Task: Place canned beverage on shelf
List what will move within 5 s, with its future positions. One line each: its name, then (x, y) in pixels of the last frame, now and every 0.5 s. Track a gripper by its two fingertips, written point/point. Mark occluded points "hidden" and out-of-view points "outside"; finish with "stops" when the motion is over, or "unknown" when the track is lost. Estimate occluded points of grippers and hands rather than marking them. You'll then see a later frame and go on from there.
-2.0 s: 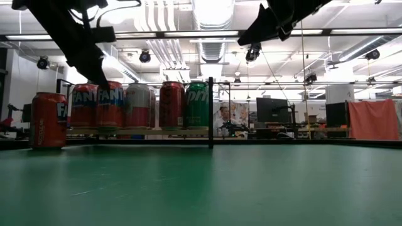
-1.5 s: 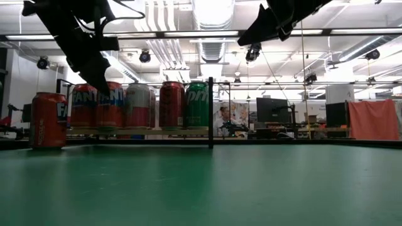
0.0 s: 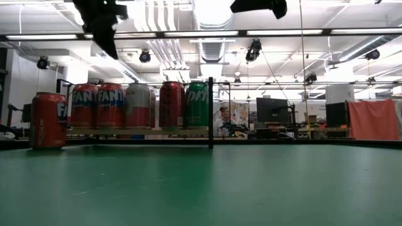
robot's left gripper: (116, 59)/(116, 59) (117, 76)/(117, 76) (115, 75)/(115, 75) (118, 78)/(118, 78) (114, 84)/(114, 84) (114, 82)/(114, 82) (115, 84)/(115, 84) (115, 84)/(115, 84) (114, 78)/(114, 78) (109, 77)/(109, 77) (106, 84)/(106, 84)

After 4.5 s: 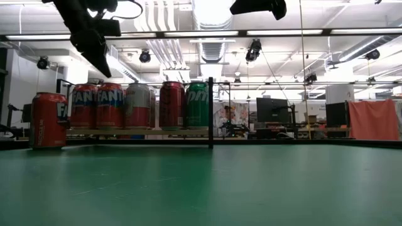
robot's left gripper: (109, 77)/(109, 77) (106, 84)/(106, 84) (115, 84)/(115, 84) (113, 83)/(113, 83) (103, 75)/(103, 75) (99, 83)/(99, 83) (104, 81)/(104, 81) (116, 82)/(116, 82) (116, 83)/(116, 83) (115, 78)/(115, 78) (101, 74)/(101, 74)

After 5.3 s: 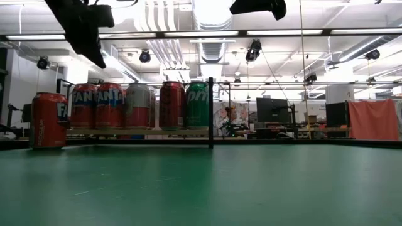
robot's left gripper: (104, 68)/(104, 68) (73, 61)/(73, 61) (21, 53)/(21, 53) outside outside outside outside outside outside outside outside
robot's right gripper: (230, 12)/(230, 12) (230, 12)/(230, 12) (228, 8)/(228, 9) (221, 13)/(221, 13) (222, 7)/(222, 7) outside (225, 0)/(225, 1) (226, 3)/(226, 4) stops

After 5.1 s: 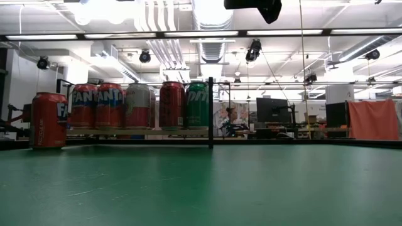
orange Fanta can: hidden (106, 5) (115, 28) (124, 53) (123, 73) (121, 92) hidden hidden hidden hidden hidden
robot's left gripper: outside outside outside (129, 37)/(134, 38) (120, 59)/(125, 61) (119, 81)/(123, 84) (114, 89)/(119, 92) (118, 91)/(122, 92) (120, 91)/(125, 92) (116, 93)/(122, 94) (116, 94)/(121, 95)
robot's right gripper: (225, 4)/(226, 5) (226, 5)/(226, 6) (231, 13)/(231, 14) (230, 15)/(230, 15) (223, 37)/(223, 37) (221, 52)/(221, 52) (228, 68)/(228, 68) (229, 72)/(229, 72) stops

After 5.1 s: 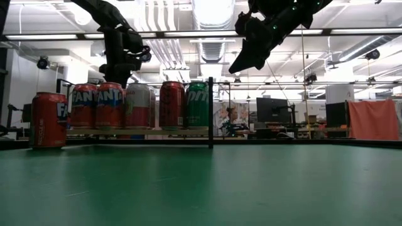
robot's left gripper: (116, 94)/(121, 95) (117, 94)/(122, 95) (117, 99)/(123, 100) (118, 99)/(124, 100) (118, 94)/(125, 95) (129, 79)/(137, 79) (135, 81)/(137, 81) (138, 91)/(138, 91) (136, 93)/(136, 93) (131, 100)/(131, 100) (128, 100)/(128, 100)

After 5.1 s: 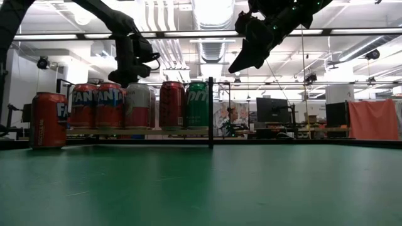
robot's left gripper: (128, 100)/(128, 100) (123, 97)/(123, 97) (131, 91)/(131, 91) (129, 96)/(129, 96) (127, 97)/(127, 97) (126, 98)/(126, 98) (122, 98)/(122, 98) (119, 98)/(119, 98) (117, 97)/(117, 97) (120, 89)/(120, 89) (136, 61)/(136, 61)

